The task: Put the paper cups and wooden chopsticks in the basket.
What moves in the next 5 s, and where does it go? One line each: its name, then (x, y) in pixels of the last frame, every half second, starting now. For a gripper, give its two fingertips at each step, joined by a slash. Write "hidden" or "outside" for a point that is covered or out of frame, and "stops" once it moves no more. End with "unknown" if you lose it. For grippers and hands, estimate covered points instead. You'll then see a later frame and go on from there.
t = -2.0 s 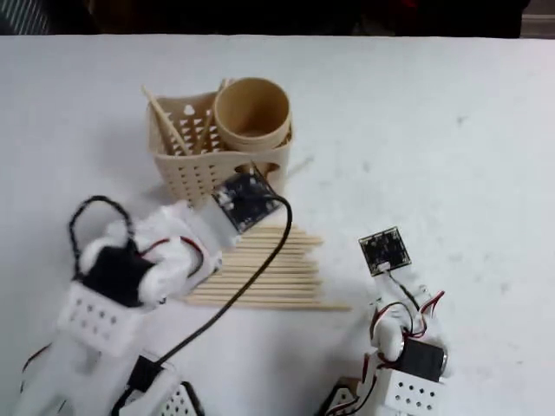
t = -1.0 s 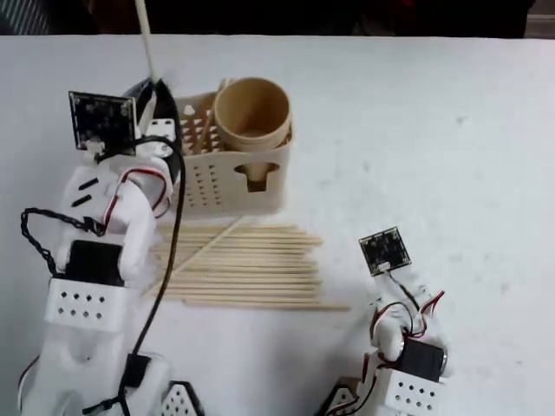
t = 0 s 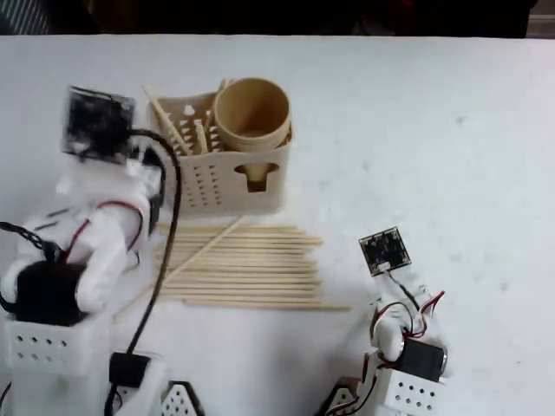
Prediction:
wooden chopstick: (203, 154) (187, 142) (174, 128) (173, 123) (174, 129) (174, 132) (174, 132) (174, 132) (174, 132) hidden hidden
wooden chopstick: (179, 267) (179, 267) (179, 267) (179, 267) (178, 270) hidden hidden hidden hidden hidden (158, 55)
left gripper: (128, 147)/(151, 147) (165, 197)/(182, 206) (195, 239)/(207, 254) (195, 244)/(207, 259) (194, 251)/(202, 260) (190, 250)/(194, 256) (182, 242)/(186, 248) (163, 226)/(168, 232) (153, 204)/(158, 209) (155, 122)/(163, 126) (154, 54)/(164, 55)

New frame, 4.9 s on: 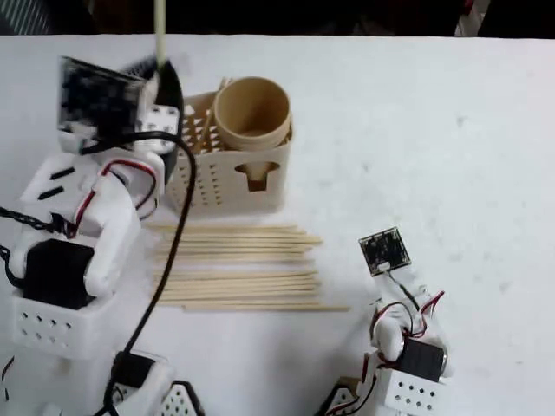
wooden chopstick: (160, 56) (147, 48) (177, 89) (207, 130) stops
wooden chopstick: (266, 308) (266, 308) (266, 308) (266, 308) (266, 308) (266, 308) (266, 308) (266, 315) (266, 323) stops
wooden chopstick: (238, 302) (238, 302) (238, 302) (238, 302) (238, 302) (238, 302) (238, 302) (238, 309) (239, 315) stops
left gripper: (157, 57)/(167, 59) (141, 39)/(152, 39) (145, 66)/(163, 65) (149, 94)/(175, 90) (206, 233)/(216, 251) (230, 277)/(234, 298) (236, 283)/(240, 304) (239, 286)/(243, 307) (242, 288)/(245, 309) (238, 278)/(243, 297) (234, 269)/(240, 285)

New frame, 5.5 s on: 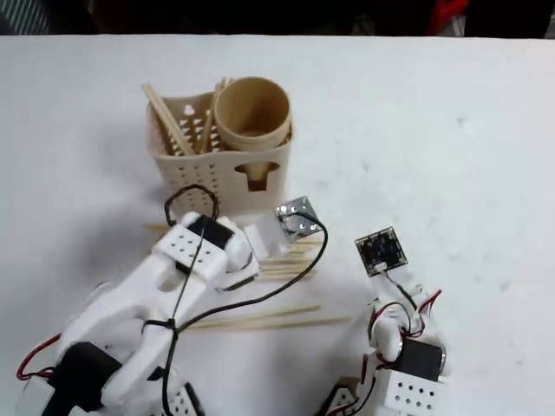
left gripper: (230, 259)/(238, 273) (229, 257)/(237, 271) (228, 256)/(236, 269) (228, 254)/(238, 269) (228, 253)/(239, 269) (229, 254)/(239, 269) (230, 254)/(239, 267) (231, 251)/(238, 262) (230, 247)/(238, 259) (229, 244)/(237, 256) (225, 242)/(232, 252)

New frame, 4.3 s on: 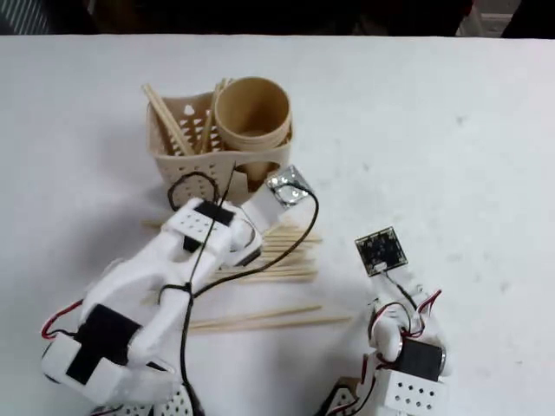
wooden chopstick: (266, 325) (266, 325) (266, 325) (266, 325) hidden (264, 317) (264, 310) stops
left gripper: (230, 244)/(238, 257) (227, 243)/(234, 254) (231, 268)/(237, 281) (242, 311)/(244, 329) (235, 320)/(235, 338) (224, 298)/(228, 315) (218, 275)/(225, 290) (220, 262)/(228, 276) (225, 257)/(234, 272) stops

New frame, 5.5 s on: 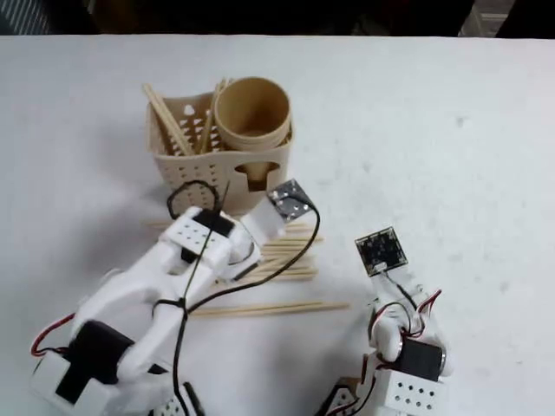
wooden chopstick: (264, 310) (264, 310) (264, 310) (264, 310) (264, 310) (264, 310) (264, 310) (253, 281) (251, 277) (249, 268) (247, 259)
wooden chopstick: (240, 309) (240, 309) (240, 309) (240, 309) (240, 309) (240, 309) (240, 309) (237, 286) (236, 281) (233, 277) (231, 273)
left gripper: (229, 257)/(237, 269) (219, 253)/(226, 264) (222, 257)/(231, 270) (227, 269)/(236, 285) (234, 289)/(238, 306) (238, 297)/(242, 315) (242, 302)/(245, 320) (237, 274)/(241, 292) (237, 270)/(241, 288) (234, 263)/(239, 279) (232, 257)/(237, 270)

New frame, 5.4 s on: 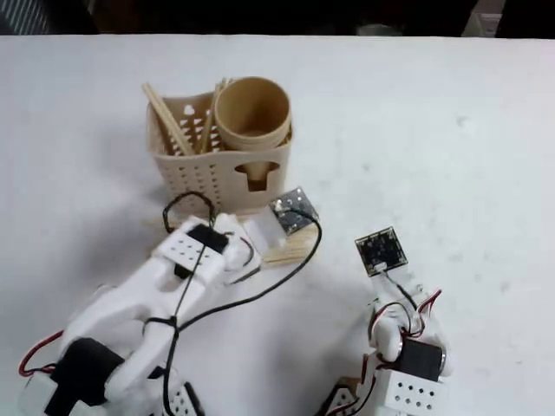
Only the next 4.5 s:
wooden chopstick: (245, 252) (245, 250) (245, 248) (245, 246) (244, 242) (244, 235) (241, 173) (238, 110) (217, 42) (200, 39)
left gripper: (230, 252)/(236, 263) (228, 250)/(237, 264) (231, 249)/(238, 260) (234, 248)/(239, 256) (229, 246)/(232, 253) (219, 244)/(223, 250) (224, 175)/(231, 182) (229, 107)/(240, 114) (216, 22)/(231, 29) (196, 32)/(209, 35)

